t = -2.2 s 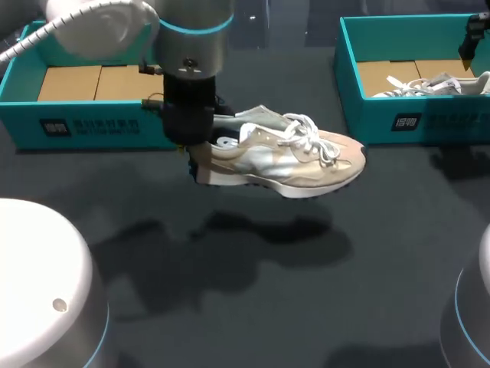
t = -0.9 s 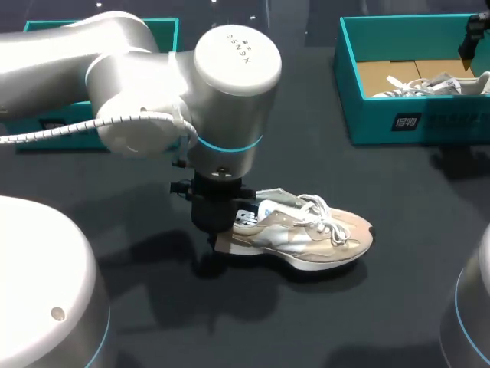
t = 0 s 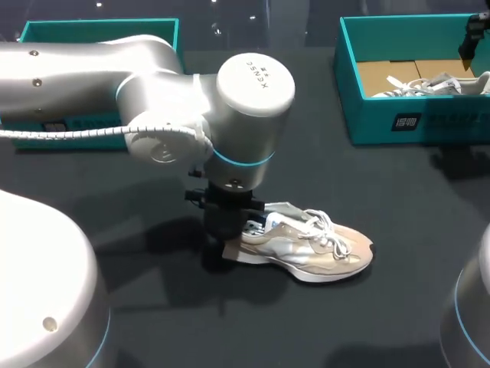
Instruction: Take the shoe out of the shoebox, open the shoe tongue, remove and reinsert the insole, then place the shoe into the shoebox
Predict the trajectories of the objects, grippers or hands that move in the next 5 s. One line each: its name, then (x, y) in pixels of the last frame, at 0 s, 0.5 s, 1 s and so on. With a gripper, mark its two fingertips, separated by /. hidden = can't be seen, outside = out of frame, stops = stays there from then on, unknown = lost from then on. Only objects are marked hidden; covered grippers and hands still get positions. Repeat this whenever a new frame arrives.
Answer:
robot's left gripper: (221, 229)/(213, 228) (224, 232)/(215, 231) (246, 227)/(206, 226) (231, 201)/(187, 218) (200, 194)/(160, 220) (184, 191)/(150, 224) (172, 188)/(149, 225) (167, 196)/(150, 233) (174, 213)/(161, 249) (173, 215)/(163, 251) (190, 209)/(182, 244)

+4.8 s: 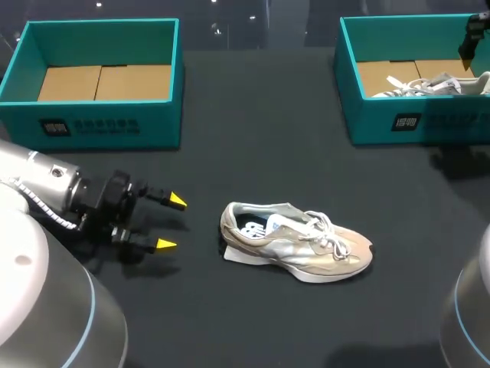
robot's left gripper: (183, 212)/(175, 247) (203, 212)/(196, 246) (213, 213)/(208, 247) (224, 216)/(220, 249) (237, 215)/(231, 248) (249, 219)/(241, 252) (262, 224)/(253, 256) (257, 224)/(253, 256) (253, 226)/(250, 258) stops
robot's right gripper: (465, 70)/outside (465, 70)/outside (465, 70)/outside (465, 70)/outside (465, 70)/outside (465, 70)/outside (465, 70)/outside (465, 70)/outside (465, 70)/outside (464, 70)/outside (413, 89)/(458, 87)

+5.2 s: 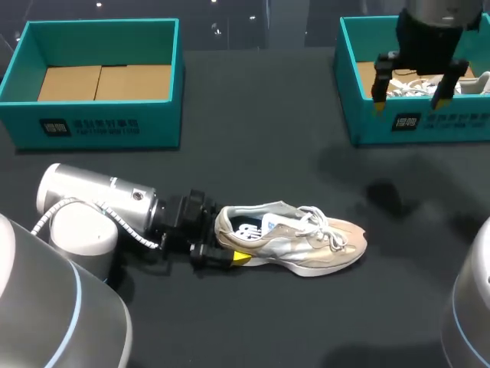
robot's right gripper: (384, 110)/(431, 108) (333, 138)/(382, 134) (326, 146)/(375, 142) (284, 188)/(333, 184) (263, 206)/(310, 203) (250, 220)/(296, 213) (246, 230)/(289, 220) (253, 233)/(293, 219) (269, 236)/(305, 219) (279, 233)/(303, 221) (284, 233)/(292, 229)

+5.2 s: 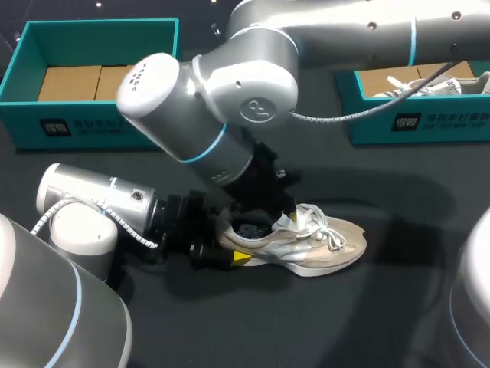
robot's right gripper: (291, 224)/(293, 223) (302, 212)/(304, 211) (329, 205)/(331, 204) (343, 212)/(352, 209) (351, 211)/(371, 206) (328, 186)/(346, 175) (287, 192)/(287, 192) (272, 202)/(272, 202) (260, 210)/(260, 210) (248, 223)/(248, 223) (258, 231)/(258, 231)

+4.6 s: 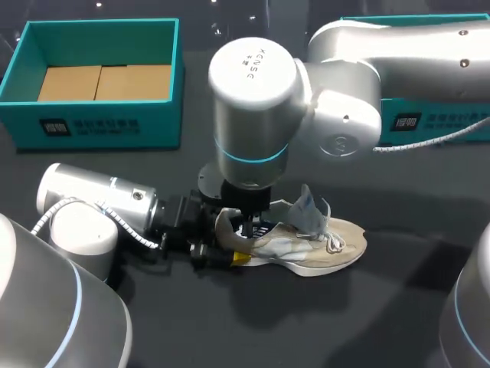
black insole with white logo: (285, 241) (285, 241) (285, 241) (285, 241) (285, 241) (287, 240) (289, 237) (279, 234) (264, 231) (257, 228) (257, 227)
robot's right gripper: (250, 226)/(250, 226) (260, 231)/(260, 231) (270, 232)/(272, 226) (269, 239)/(272, 225) (274, 239)/(274, 238) (277, 241)/(277, 240) (290, 232)/(289, 231) (276, 225)/(276, 223) (254, 226)/(254, 225) (248, 228)/(244, 213) (256, 220)/(251, 205)

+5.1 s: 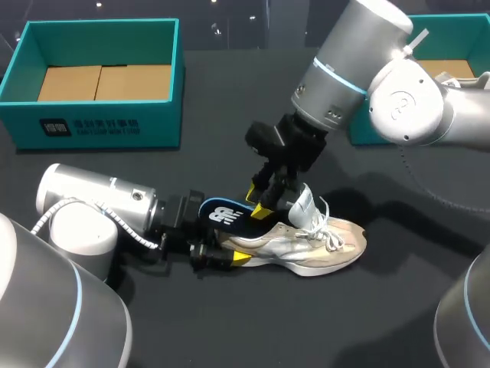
black insole with white logo: (257, 227) (257, 227) (248, 221) (242, 212) (250, 194) (259, 176) (279, 171) (298, 166) (313, 172) (326, 182) (334, 188)
robot's right gripper: (255, 220)/(251, 206) (250, 229)/(246, 218) (240, 226)/(239, 224) (228, 219)/(228, 217) (216, 191)/(215, 189) (237, 173)/(236, 171) (258, 143)/(258, 141) (283, 152)/(283, 150) (304, 165)/(303, 163) (316, 169)/(315, 167) (319, 173)/(318, 171)

